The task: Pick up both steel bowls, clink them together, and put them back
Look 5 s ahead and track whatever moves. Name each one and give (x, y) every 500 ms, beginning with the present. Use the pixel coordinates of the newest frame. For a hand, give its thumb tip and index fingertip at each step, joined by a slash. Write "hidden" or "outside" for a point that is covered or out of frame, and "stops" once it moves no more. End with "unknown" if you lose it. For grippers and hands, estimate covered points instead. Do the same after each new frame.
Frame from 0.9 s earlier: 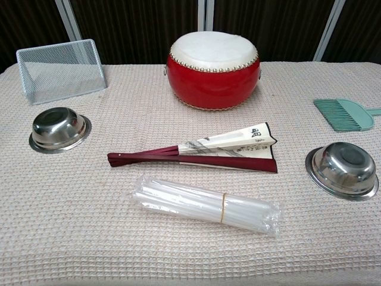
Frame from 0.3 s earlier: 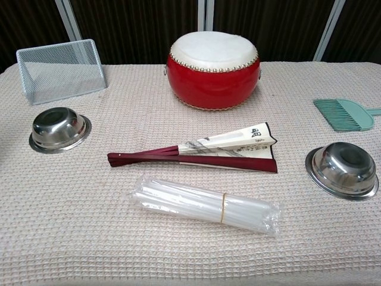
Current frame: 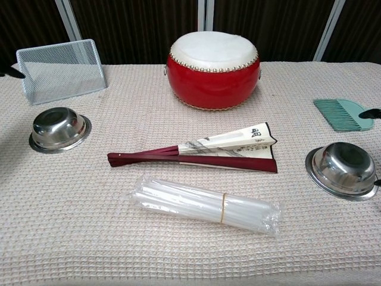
steel bowl: (60, 130) (60, 130) (60, 130) (61, 127) (69, 109) (65, 16) (106, 7) (129, 7) (131, 5) (140, 2) (139, 2)
steel bowl: (342, 171) (342, 171) (342, 170) (339, 163) (346, 148) (338, 30) (238, 12) (180, 6) (192, 2) (175, 2) (176, 2)
left robot hand: (0, 116)/(25, 77) (30, 133)/(70, 93) (43, 145)/(82, 110) (46, 143)/(80, 112) (53, 126)/(85, 89) (73, 31)/(64, 0) (112, 15)/(100, 0) (137, 18)/(123, 0) (139, 10)/(124, 0) (147, 3)/(134, 0) (147, 3)/(133, 0)
right robot hand: (374, 183)/(359, 116) (358, 189)/(339, 129) (352, 191)/(333, 136) (345, 183)/(327, 132) (351, 168)/(338, 117) (329, 58)/(344, 0) (234, 18)/(245, 0) (176, 0)/(189, 0) (191, 0)/(202, 0) (173, 0)/(185, 0) (174, 0)/(186, 0)

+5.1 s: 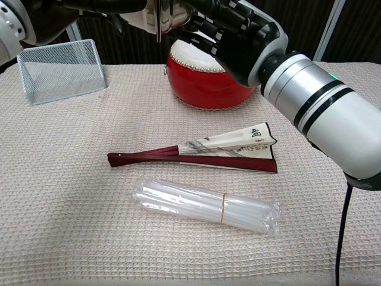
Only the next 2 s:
steel bowl: (139, 2) (49, 48) (42, 101) (49, 123) (61, 127)
steel bowl: (176, 2) (285, 57) (355, 150) (363, 161) (352, 175)
left robot hand: (146, 3)/(133, 0) (48, 74)/(49, 14) (27, 120)/(59, 77) (32, 140)/(72, 95) (23, 124)/(56, 67)
right robot hand: (174, 0)/(186, 0) (287, 76)/(297, 32) (364, 167)/(361, 115) (371, 176)/(366, 127) outside

